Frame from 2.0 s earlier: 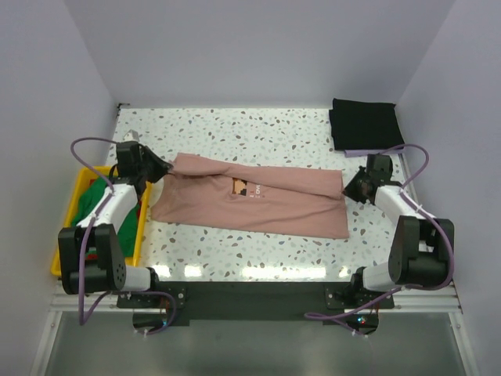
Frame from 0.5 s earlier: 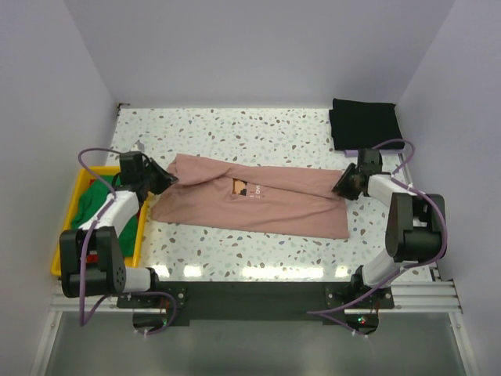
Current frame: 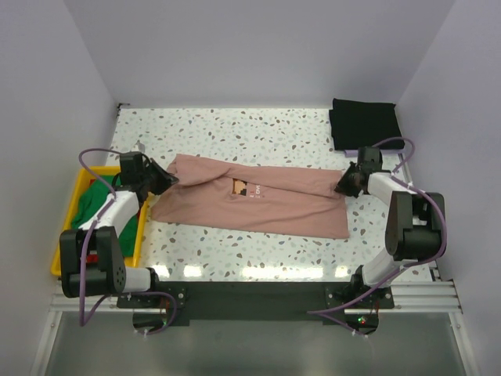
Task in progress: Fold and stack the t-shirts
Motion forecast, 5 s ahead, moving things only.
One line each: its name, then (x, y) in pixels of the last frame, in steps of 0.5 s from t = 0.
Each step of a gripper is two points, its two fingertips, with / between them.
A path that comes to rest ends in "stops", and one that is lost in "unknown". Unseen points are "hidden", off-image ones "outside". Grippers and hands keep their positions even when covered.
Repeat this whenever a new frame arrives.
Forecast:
robot's left gripper: (177, 179)/(177, 179) (175, 170)/(175, 170) (169, 156)/(169, 156) (167, 160)/(167, 160) (169, 178)/(169, 178) (169, 191)/(169, 191) (172, 206)/(172, 206) (173, 205)/(173, 205) (170, 199)/(170, 199) (170, 199)/(170, 199) (172, 209)/(172, 209)
robot's right gripper: (336, 189)/(336, 190) (339, 184)/(339, 184) (348, 179)/(348, 179) (347, 189)/(347, 189) (345, 199)/(345, 199) (344, 203)/(344, 203) (343, 205)/(343, 205) (343, 205)/(343, 205) (344, 202)/(345, 202) (349, 191)/(349, 191) (344, 207)/(345, 208)

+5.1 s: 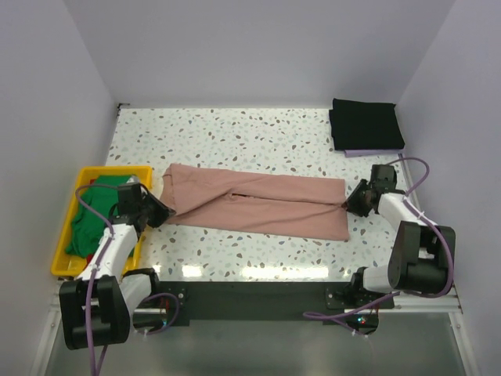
pink t-shirt: (250, 202) (250, 202) (250, 203) (250, 203) (248, 199) (246, 193) stops
robot's left gripper: (173, 212)/(174, 212) (172, 202)/(178, 196) (205, 185)/(207, 184) (209, 196)/(210, 194) (215, 163)/(215, 163) (235, 144)/(242, 141) (239, 132)/(248, 127) (218, 156)/(218, 156) (212, 208)/(213, 208) (235, 159)/(240, 157) (241, 157)/(249, 155)
robot's right gripper: (342, 205)/(347, 209) (327, 184)/(342, 192) (301, 181)/(313, 184) (307, 195)/(318, 197) (286, 220)/(296, 223) (241, 244)/(252, 245) (259, 214)/(276, 215) (263, 197)/(279, 197) (272, 234)/(284, 233) (253, 238)/(263, 236) (256, 245)/(266, 243)

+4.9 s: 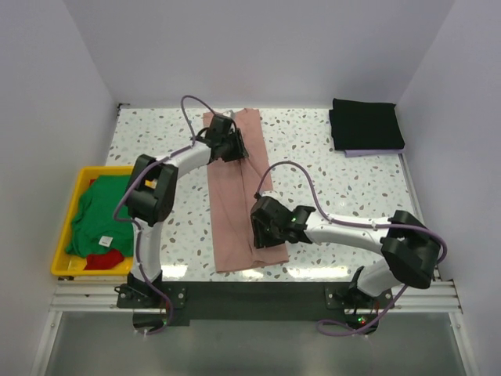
robot's left gripper: (241, 157)/(248, 155) (244, 157)/(244, 157) (242, 157)/(242, 157) (240, 156)/(240, 156) (234, 160)/(234, 160) (234, 161)/(234, 161) (233, 147)/(236, 146) (244, 196)/(244, 196) (222, 234)/(226, 233) (211, 257)/(218, 254) (213, 263)/(222, 260)
robot's right gripper: (255, 244)/(265, 242) (255, 246)/(265, 244) (254, 257)/(260, 255) (258, 254)/(258, 254) (258, 258)/(258, 258) (250, 262)/(259, 258) (277, 220)/(292, 220) (283, 246)/(295, 246) (277, 249)/(286, 250) (277, 253)/(285, 254) (276, 256)/(283, 257)

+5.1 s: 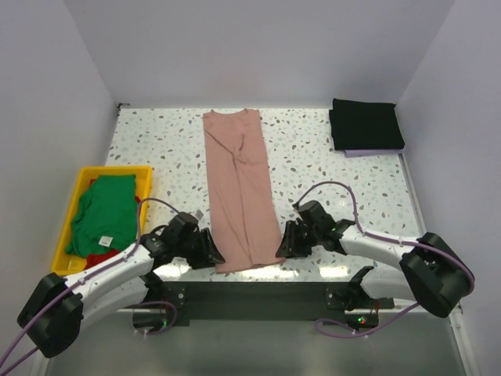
pink t-shirt: (243, 190) (243, 194) (243, 195) (243, 191) (243, 179) (243, 174) (243, 170) stops
robot's left gripper: (215, 264)/(223, 261) (219, 269)/(219, 269) (220, 277)/(220, 277) (224, 240)/(224, 240) (226, 203)/(226, 203) (219, 183)/(219, 183) (215, 174)/(215, 174) (215, 170)/(216, 168) (214, 166)/(214, 166) (228, 167)/(228, 167) (220, 168)/(220, 168)
robot's right gripper: (277, 256)/(282, 257) (285, 259)/(286, 259) (286, 275)/(286, 275) (275, 244)/(275, 244) (266, 205)/(266, 205) (267, 184)/(267, 184) (268, 173)/(268, 173) (265, 166)/(270, 167) (269, 164)/(278, 166) (252, 166)/(260, 167) (265, 161)/(272, 162)

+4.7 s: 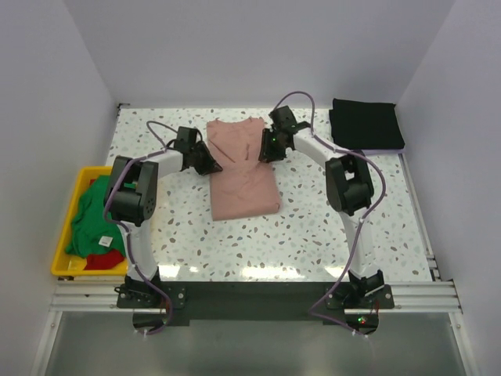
robot's left gripper: (221, 169)/(221, 169) (218, 166)/(218, 166) (233, 167)/(233, 167) (242, 199)/(243, 199) (241, 199)/(241, 199) (239, 204)/(239, 204) (237, 198)/(237, 198) (222, 207)/(222, 207) (214, 208)/(221, 205) (216, 225)/(226, 220) (223, 224)/(223, 224)
robot's right gripper: (260, 160)/(267, 161) (268, 163)/(275, 164) (282, 181)/(291, 183) (277, 202)/(285, 204) (248, 183)/(255, 184) (242, 182)/(248, 184) (258, 195)/(265, 198) (266, 203)/(272, 205) (276, 207)/(286, 209) (282, 212)/(292, 214) (283, 215)/(284, 215)

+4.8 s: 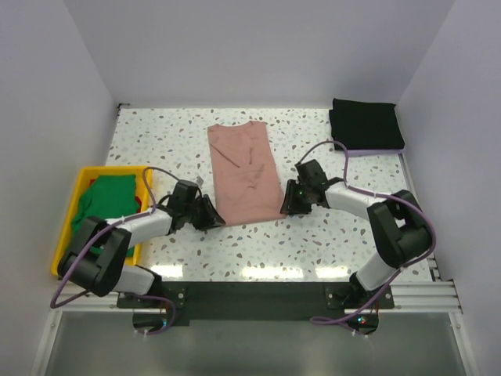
pink t-shirt: (246, 174) (250, 181) (252, 206) stops
robot's left gripper: (221, 224)/(224, 222) (219, 229)/(219, 229) (212, 258)/(216, 256) (214, 233)/(222, 231) (219, 228)/(227, 226) (221, 229)/(228, 227) (221, 230)/(228, 228) (220, 232)/(226, 230) stops
robot's right gripper: (281, 212)/(288, 213) (286, 223)/(286, 223) (293, 252)/(300, 253) (272, 193)/(279, 193) (260, 183)/(266, 183) (259, 181)/(265, 181) (261, 181)/(261, 181) (244, 185)/(245, 185) (231, 194)/(231, 194) (233, 193)/(233, 193) (257, 183)/(257, 183)

